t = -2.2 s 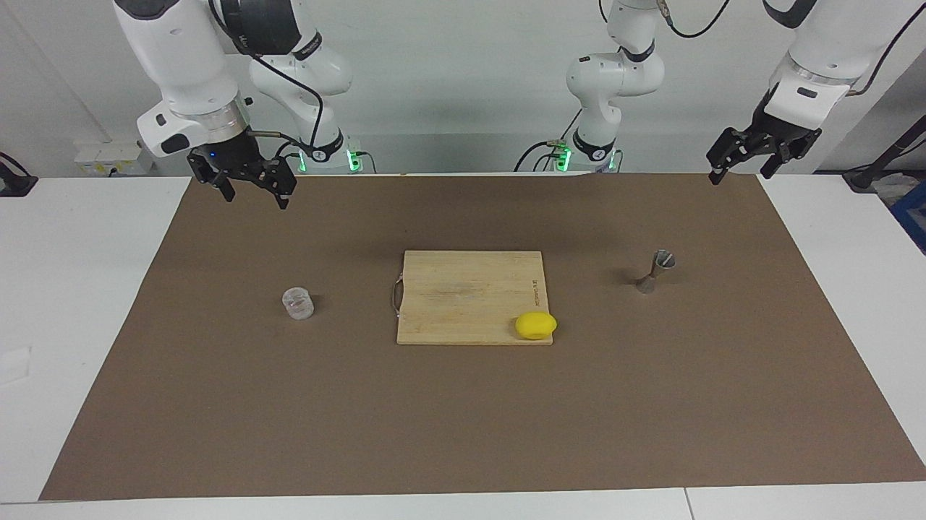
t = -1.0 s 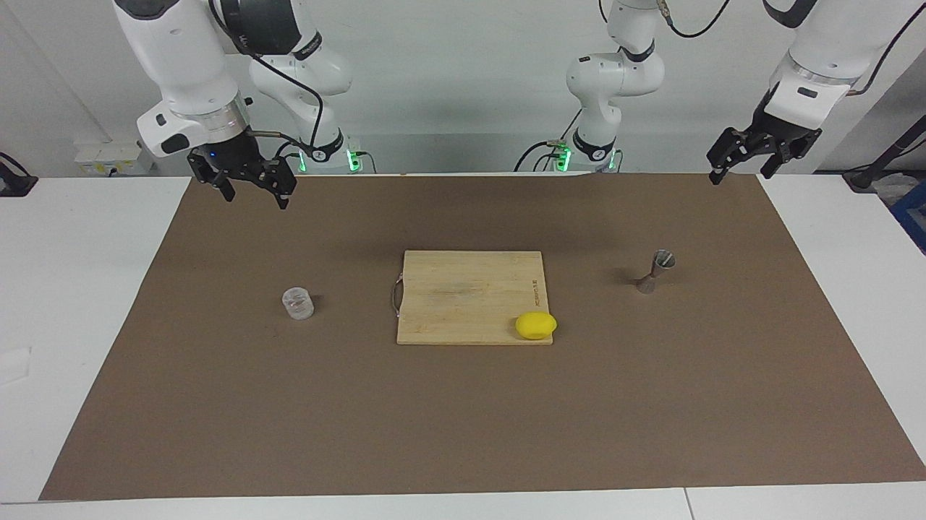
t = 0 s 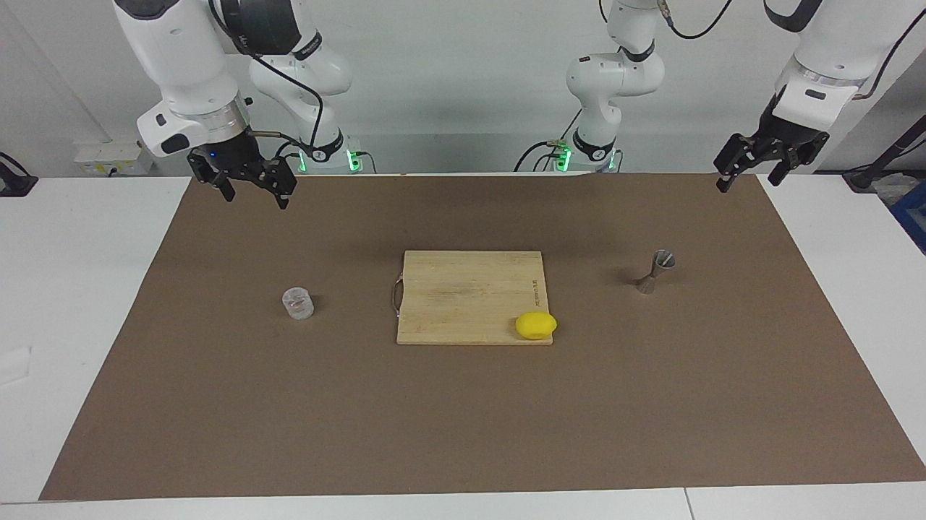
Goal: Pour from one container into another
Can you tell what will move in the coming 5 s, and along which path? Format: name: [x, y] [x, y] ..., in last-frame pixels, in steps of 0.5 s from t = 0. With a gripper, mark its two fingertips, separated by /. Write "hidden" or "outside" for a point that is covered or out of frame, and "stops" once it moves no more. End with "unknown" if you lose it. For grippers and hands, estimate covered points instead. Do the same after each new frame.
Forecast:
robot's left gripper: [726, 187]/[773, 181] [728, 212]/[775, 205] [734, 241]/[779, 233] [738, 273]/[784, 265] [751, 283]/[796, 276] [755, 293]/[803, 286] [697, 287]/[746, 285] [658, 274]/[706, 276] [673, 260]/[715, 270] [693, 241]/[729, 270] [700, 233]/[727, 273]

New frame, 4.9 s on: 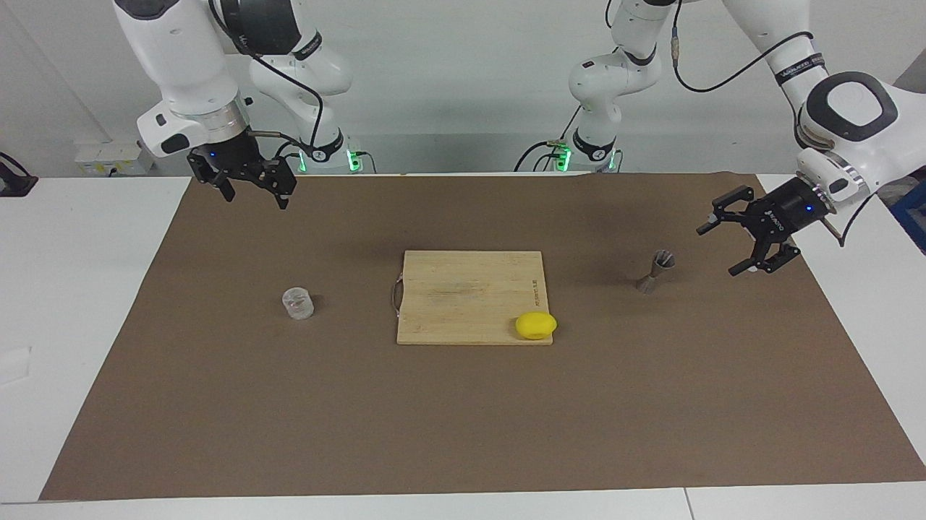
metal jigger: [655, 272] [655, 272] [655, 272] [655, 272] [655, 272] [655, 272] [655, 272] [655, 272] [655, 272] [647, 273] [611, 272]
robot's left gripper: [703, 234]/[733, 271] [689, 237]/[708, 279] [683, 224]/[699, 263] [669, 234]/[684, 270] [660, 240]/[673, 276] [657, 242]/[669, 272] [654, 246]/[668, 275] [657, 251]/[669, 275] [657, 254]/[667, 273] [656, 254]/[665, 272] [614, 252]/[620, 272]

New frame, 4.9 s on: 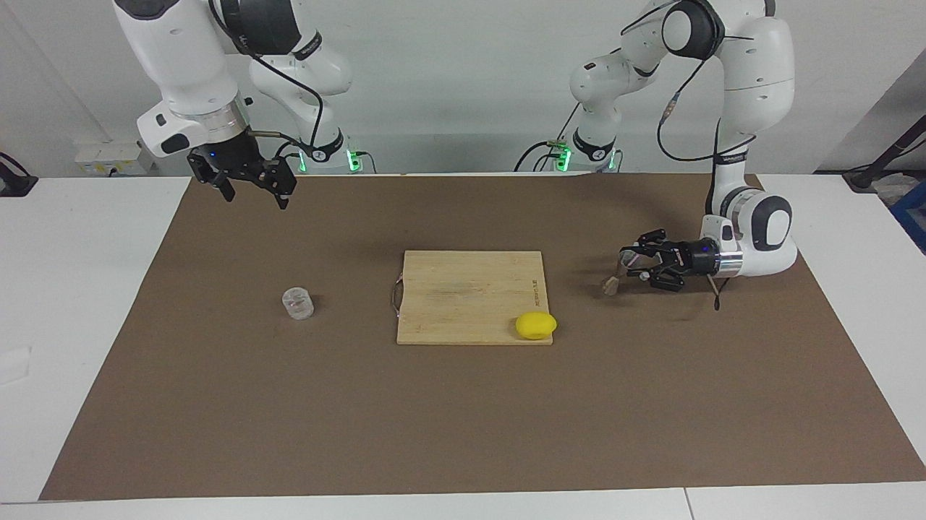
metal jigger: [619, 273] [565, 265] [514, 269] [466, 277] [445, 280] stops
robot's left gripper: [622, 253]/[629, 273] [571, 245]/[574, 265] [514, 248]/[517, 269] [463, 257]/[469, 278] [440, 263]/[447, 282] [439, 266]/[447, 285] [443, 260]/[457, 292] [463, 263]/[478, 295] [526, 256]/[540, 287] [592, 242]/[602, 272] [663, 236]/[670, 269]
robot's right gripper: [233, 197]/[282, 205] [233, 197]/[282, 205] [233, 197]/[282, 205] [233, 197]/[282, 205] [233, 197]/[282, 205] [233, 197]/[282, 205] [233, 197]/[282, 205] [233, 197]/[282, 205] [226, 198]/[275, 206] [224, 200]/[272, 208] [238, 222]/[275, 240]

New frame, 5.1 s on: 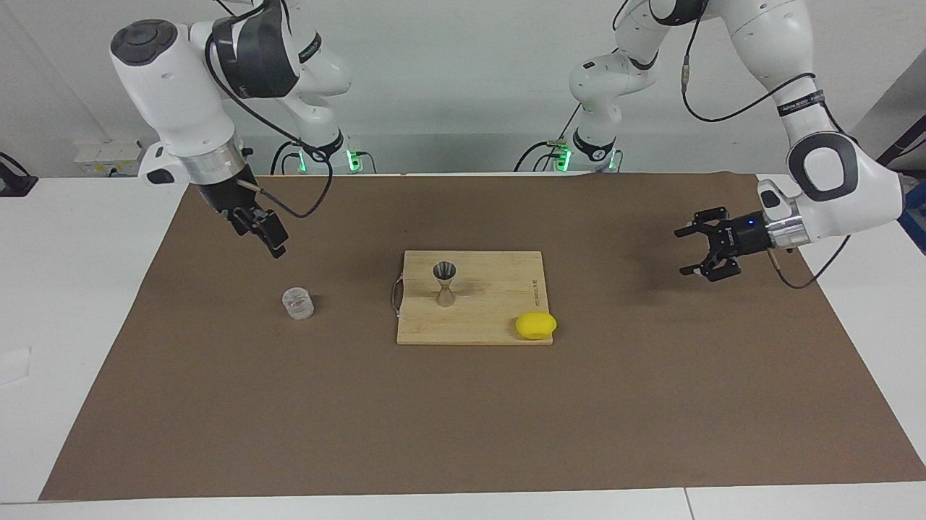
small clear cup: [298, 303] [298, 303] [298, 303] [298, 303] [298, 303] [298, 303] [298, 303] [302, 306] [316, 300] [353, 288] [395, 278]
robot's left gripper: [676, 236]/[682, 271] [708, 232]/[721, 272] [699, 217]/[724, 256] [690, 212]/[733, 237] [691, 208]/[741, 221] [704, 210]/[754, 218] [695, 212]/[746, 221] [703, 213]/[751, 213] [706, 211]/[754, 209] [713, 211]/[761, 209] [720, 191]/[767, 188]
robot's right gripper: [245, 232]/[278, 253] [273, 275]/[285, 307] [270, 283]/[273, 317] [273, 281]/[270, 315] [280, 289]/[275, 322] [292, 291]/[285, 324] [298, 291]/[291, 323] [306, 299]/[302, 317] [313, 294]/[310, 312] [359, 278]/[356, 297] [396, 271]/[394, 290]

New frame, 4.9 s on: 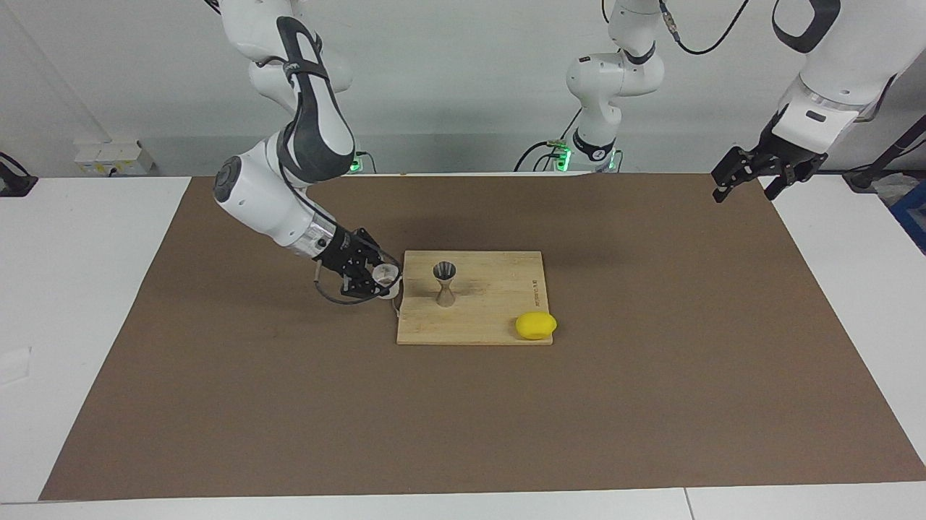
small clear cup: [386, 280] [408, 276] [415, 282] [412, 280] [415, 276] [421, 271] [424, 269] [425, 268] [422, 269] [420, 271] [414, 275]
robot's right gripper: [389, 273]/[386, 293] [406, 269]/[405, 289] [418, 275]/[420, 293] [416, 272]/[422, 289] [417, 269]/[426, 285] [419, 265]/[430, 281] [420, 264]/[432, 279] [424, 261]/[434, 277] [422, 262]/[431, 278] [421, 262]/[428, 279] [418, 264]/[422, 283]

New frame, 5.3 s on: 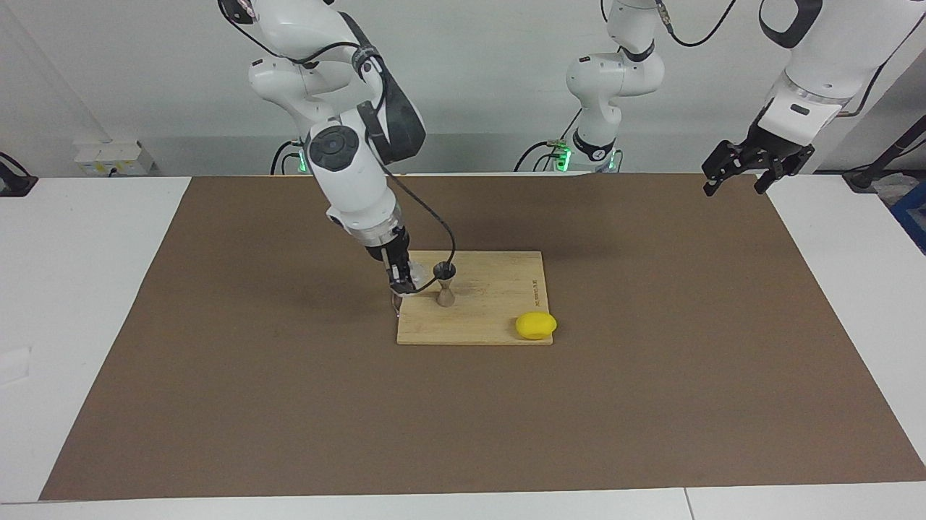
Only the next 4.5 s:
small clear cup: [409, 279] [361, 297] [316, 310] [292, 318] [294, 318] [289, 313] [281, 309] stops
robot's right gripper: [407, 272]/[409, 292] [360, 290]/[360, 310] [319, 302]/[316, 322] [295, 310]/[293, 329] [297, 310]/[295, 330] [289, 303]/[286, 322] [278, 290]/[273, 323] [271, 279]/[265, 312] [279, 262]/[282, 294] [290, 252]/[313, 278]

